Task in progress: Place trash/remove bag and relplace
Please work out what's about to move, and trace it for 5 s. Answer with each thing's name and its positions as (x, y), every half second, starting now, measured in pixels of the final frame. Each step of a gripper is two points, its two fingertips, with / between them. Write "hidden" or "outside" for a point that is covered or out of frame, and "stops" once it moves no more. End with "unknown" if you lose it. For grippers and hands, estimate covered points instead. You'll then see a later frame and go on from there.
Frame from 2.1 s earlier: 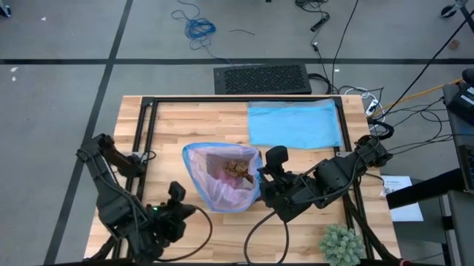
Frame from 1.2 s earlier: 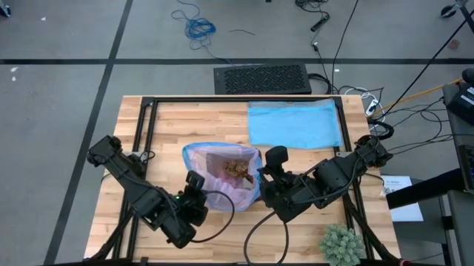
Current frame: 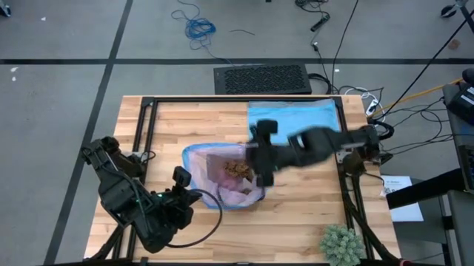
robot's left gripper: (201, 195)/(201, 195) (200, 200)/(200, 200) (202, 203)/(202, 203) (202, 204)/(202, 204) (202, 205)/(202, 205) (202, 204)/(202, 204) (202, 204)/(202, 204) (203, 201)/(203, 201) (200, 192)/(200, 192) (196, 181)/(196, 181) (194, 175)/(194, 175)
robot's right gripper: (246, 158)/(246, 143) (243, 138)/(243, 125) (240, 140)/(239, 130) (239, 142)/(239, 141) (240, 147)/(239, 143) (242, 151)/(239, 136) (240, 148)/(240, 148) (240, 151)/(240, 151) (245, 142)/(245, 142) (260, 130)/(260, 130) (267, 133)/(267, 133)

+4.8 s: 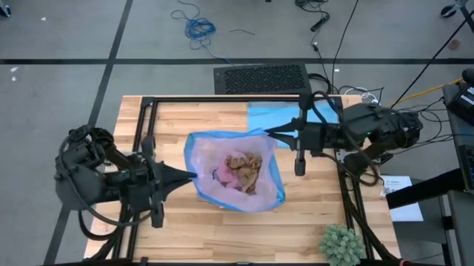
pink trash bag with blue drawstring: (234, 171) (233, 184) (238, 214) (240, 219) (238, 224) (236, 228) (242, 225) (236, 219) (233, 217) (233, 202) (230, 192)
brown trash bin: hidden hidden (235, 178) (235, 178) (235, 178) (235, 178) (235, 178) (235, 178) (235, 178) (232, 167) (221, 165)
robot's left gripper: (197, 177)/(197, 177) (186, 183)/(186, 183) (189, 220)/(189, 220) (187, 234)/(187, 234) (179, 241)/(179, 241) (168, 244)/(168, 244) (198, 229)/(198, 229) (210, 199)/(210, 199) (213, 206)/(213, 206) (217, 198)/(217, 198) (211, 184)/(211, 184)
robot's right gripper: (264, 131)/(264, 131) (273, 148)/(273, 148) (288, 179)/(288, 179) (293, 201)/(293, 201) (299, 205)/(299, 205) (303, 201)/(303, 201) (278, 203)/(278, 203) (253, 201)/(253, 201) (252, 193)/(252, 193) (247, 181)/(247, 181) (253, 156)/(253, 156)

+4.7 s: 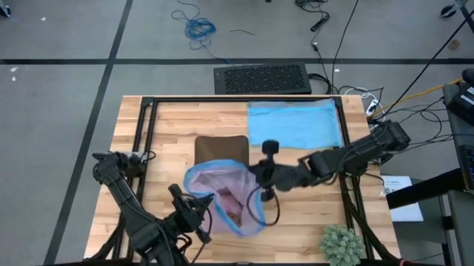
pink trash bag with blue drawstring: (227, 196) (233, 189) (240, 182) (241, 172) (249, 171) (259, 177) stops
robot's left gripper: (215, 194)/(215, 194) (211, 175)/(211, 175) (216, 155)/(216, 155) (208, 126)/(208, 126) (217, 124)/(217, 124) (241, 149)/(241, 149) stops
robot's right gripper: (246, 166)/(246, 166) (263, 164)/(263, 164) (272, 140)/(272, 140) (274, 129)/(274, 129) (274, 140)/(274, 140) (296, 148)/(296, 148) (294, 156)/(295, 153) (307, 171)/(305, 159) (299, 175)/(300, 166) (297, 168)/(298, 161) (295, 170)/(295, 168)

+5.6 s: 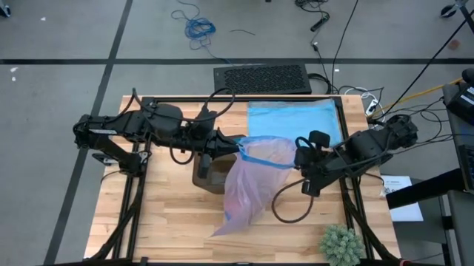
pink trash bag with blue drawstring: (255, 178) (258, 172) (262, 167) (265, 162) (270, 157) (276, 152) (265, 157) stops
robot's left gripper: (242, 148)/(242, 148) (242, 149)/(242, 149) (238, 131)/(238, 139) (236, 129)/(237, 143) (236, 132)/(236, 149) (237, 144)/(232, 161) (259, 122)/(258, 135) (267, 112)/(266, 125) (270, 110)/(270, 123) (271, 115)/(271, 128) (276, 123)/(276, 123)
robot's right gripper: (295, 168)/(296, 163) (295, 163)/(295, 163) (298, 146)/(298, 146) (299, 141)/(299, 141) (306, 114)/(306, 114) (303, 113)/(303, 113) (287, 112)/(287, 112) (284, 109)/(284, 109) stops

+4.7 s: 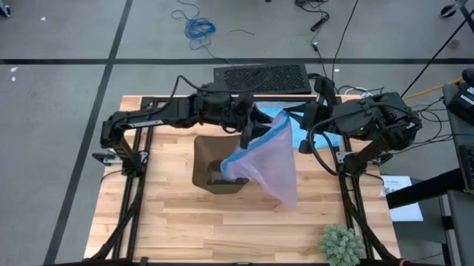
robot's left gripper: (275, 122)/(276, 131) (274, 116)/(274, 116) (270, 110)/(270, 110) (270, 112)/(270, 112) (269, 112)/(269, 112) (269, 112)/(269, 112) (268, 113)/(268, 113) stops
robot's right gripper: (283, 110)/(283, 110) (283, 109)/(283, 109) (288, 102)/(291, 94) (299, 105)/(301, 100) (283, 113)/(286, 110) (283, 117)/(283, 117) (291, 109)/(291, 109) (290, 114)/(290, 113) (286, 126)/(290, 120) (284, 123)/(284, 123) (286, 113)/(286, 113)

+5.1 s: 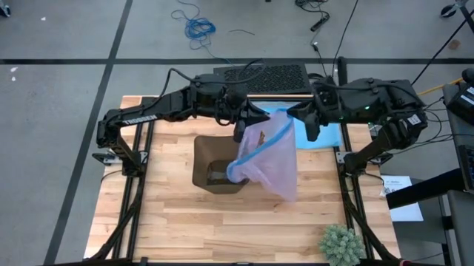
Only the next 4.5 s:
pink trash bag with blue drawstring: (268, 154) (271, 153) (271, 151) (270, 151) (270, 151) (270, 147) (267, 143) stops
robot's left gripper: (269, 116)/(269, 118) (267, 104)/(268, 114) (271, 113)/(272, 127) (271, 112)/(273, 124) (271, 116)/(273, 129) (268, 120)/(269, 126) (265, 124)/(265, 124) (266, 126)/(266, 128) (266, 126)/(265, 130) (268, 122)/(268, 126)
robot's right gripper: (287, 111)/(287, 111) (288, 105)/(288, 105) (282, 103)/(282, 103) (280, 103)/(280, 103) (278, 98)/(278, 98) (276, 90)/(276, 90) (285, 84)/(285, 84) (286, 84)/(286, 84) (283, 107)/(285, 101) (278, 129)/(281, 114)

